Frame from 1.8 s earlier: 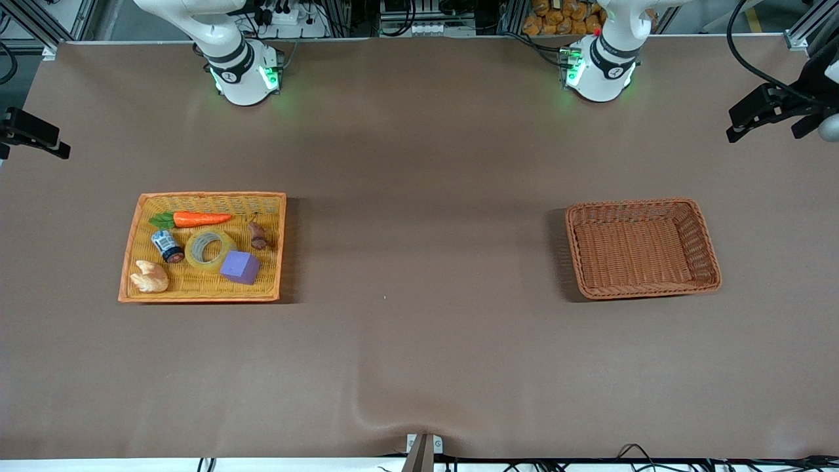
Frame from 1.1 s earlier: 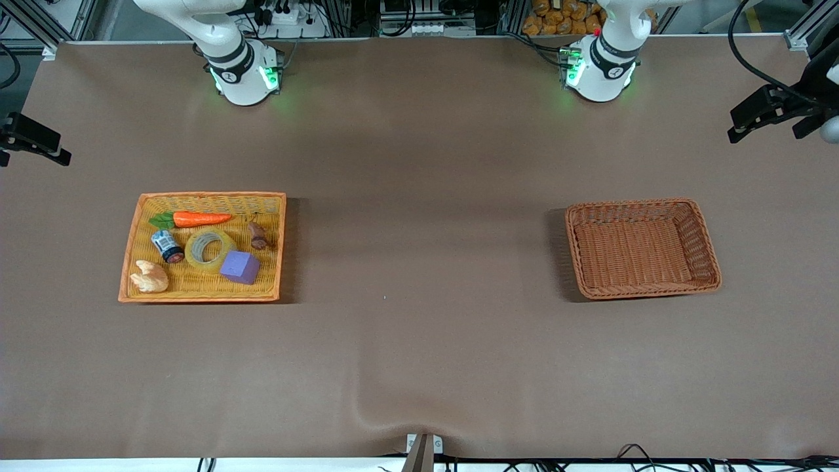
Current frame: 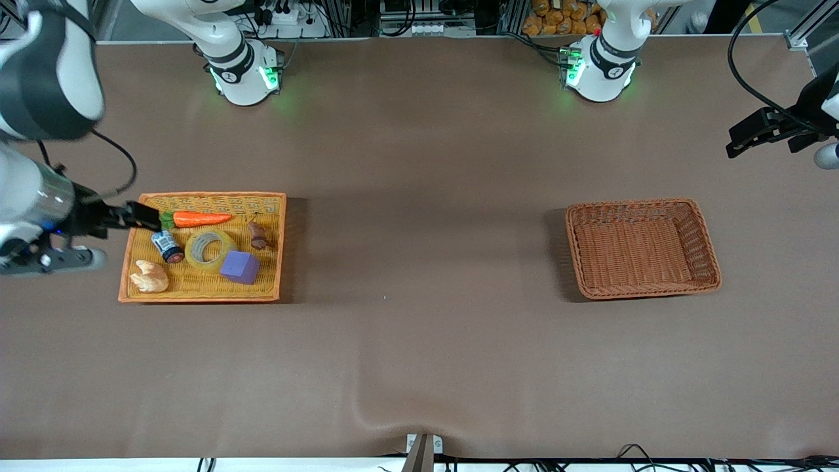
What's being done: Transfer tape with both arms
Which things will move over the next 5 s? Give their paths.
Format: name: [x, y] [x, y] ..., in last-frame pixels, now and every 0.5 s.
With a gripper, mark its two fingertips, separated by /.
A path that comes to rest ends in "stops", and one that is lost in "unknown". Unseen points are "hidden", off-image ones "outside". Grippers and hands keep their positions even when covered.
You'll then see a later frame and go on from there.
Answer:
yellow tape roll: [210, 249] [210, 249] [210, 249] [210, 249] [206, 249] [199, 248] [192, 248] [273, 237] [400, 228] [420, 232] [424, 238]
robot's right gripper: [107, 233]/[157, 227] [161, 257]/[202, 252] [191, 246]/[227, 242] [201, 242]/[235, 238] [210, 241]/[234, 239] [219, 243]/[227, 242] [200, 240]/[209, 239] [274, 224]/[284, 222] [422, 218]/[431, 217] [440, 235]/[448, 234] [438, 238]/[450, 237]

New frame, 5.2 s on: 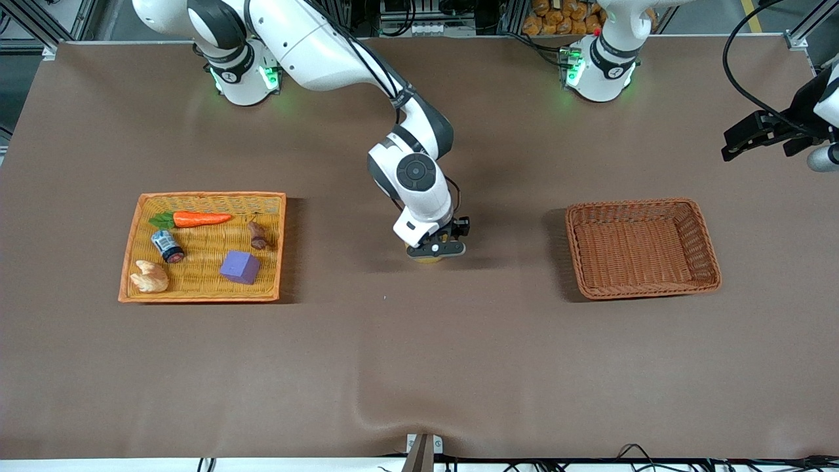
yellow tape roll: [426, 240] [426, 240] [426, 240] [426, 240] [426, 240] [426, 240] [426, 240] [426, 240] [426, 240] [459, 251] [575, 251]
robot's left gripper: [726, 157]/[784, 152] [727, 157]/[784, 152] [725, 158]/[783, 153] [656, 182]/[708, 182] [509, 223]/[553, 220] [438, 229]/[475, 225] [424, 236]/[459, 233] [428, 234]/[455, 232] [439, 237]/[447, 237] [467, 248]/[476, 247] [601, 247]/[612, 244]
robot's right gripper: [434, 240]/[455, 239] [403, 246]/[443, 243] [290, 225]/[337, 226] [135, 181]/[188, 182] [60, 162]/[112, 164] [38, 171]/[95, 172] [34, 171]/[91, 172] [31, 171]/[87, 172] [35, 172]/[91, 172] stops

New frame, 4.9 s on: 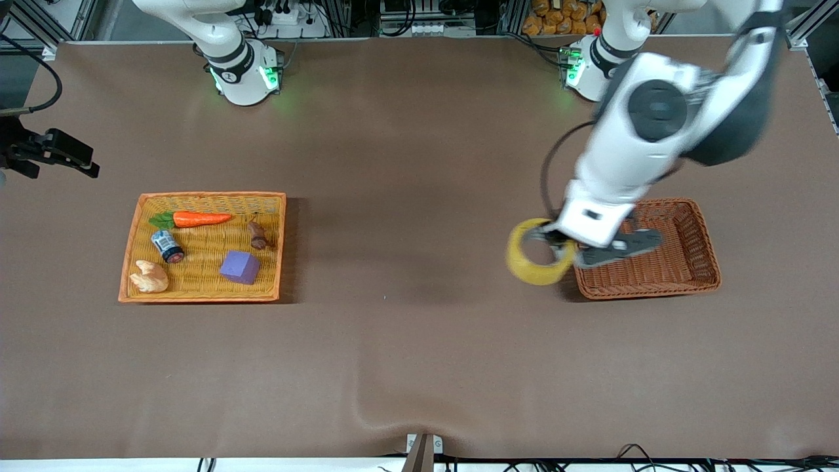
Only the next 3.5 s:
yellow tape roll: [540, 252] [656, 249] [647, 242] [639, 240] stops
robot's left gripper: [561, 246]/[572, 243] [677, 246]/[687, 244] [664, 240]/[673, 239] [652, 242]/[670, 240] [674, 250]/[716, 246] [713, 220]/[765, 215] [727, 173]/[787, 169] [730, 156]/[791, 150]

